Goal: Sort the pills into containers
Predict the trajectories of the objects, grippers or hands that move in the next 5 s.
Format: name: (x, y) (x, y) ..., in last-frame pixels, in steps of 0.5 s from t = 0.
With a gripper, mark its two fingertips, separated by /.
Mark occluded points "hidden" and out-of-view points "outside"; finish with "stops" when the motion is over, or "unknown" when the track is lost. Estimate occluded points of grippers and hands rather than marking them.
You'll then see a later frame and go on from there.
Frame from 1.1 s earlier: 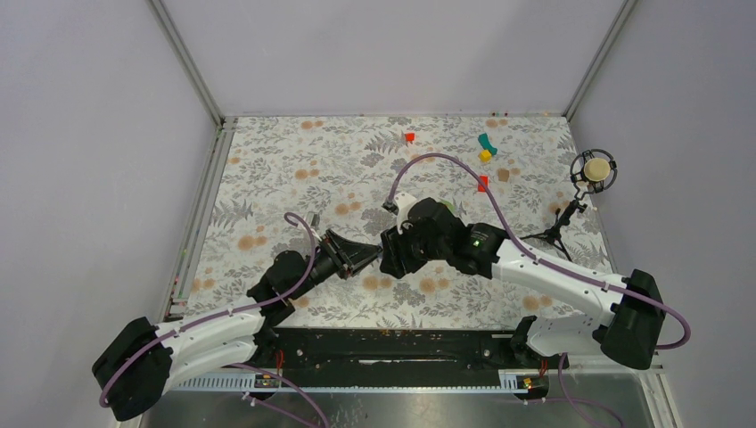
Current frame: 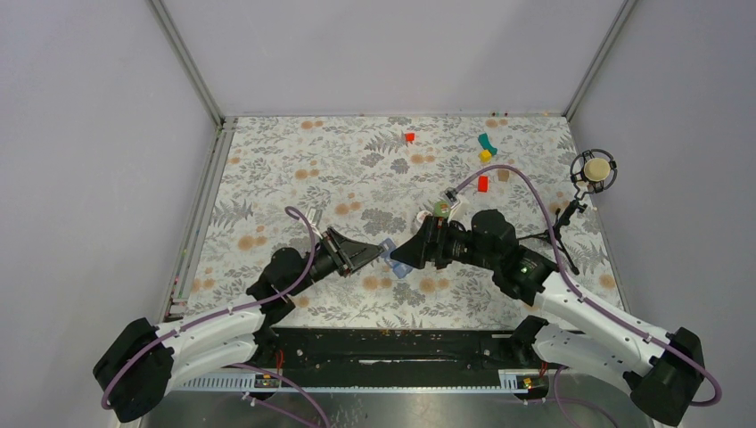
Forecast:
robot's right gripper: (391, 253)/(409, 251) (388, 257)/(394, 257) (388, 256)/(391, 257) (386, 249)/(388, 251) stops

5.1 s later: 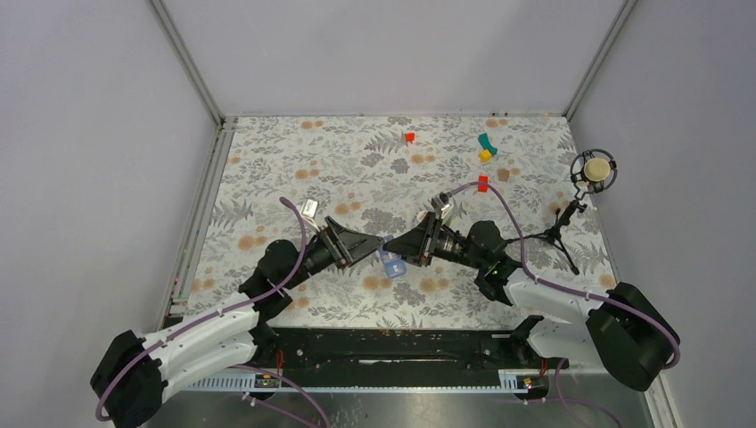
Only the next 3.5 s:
blue pill organizer: (392, 257) (391, 266) (390, 290) (385, 287) stops
robot's left gripper: (378, 244)/(383, 238) (356, 256)/(370, 248) (343, 267)/(364, 258) (342, 269)/(364, 260) (341, 268)/(363, 260) (334, 262)/(359, 254) (296, 238)/(325, 231) (272, 235)/(302, 230)
robot's right gripper: (383, 245)/(384, 248) (385, 254)/(388, 256) (381, 283)/(385, 284) (374, 279)/(383, 278) (379, 273)/(396, 271) (393, 264)/(418, 260) (469, 226)/(503, 222) (547, 221)/(588, 223)

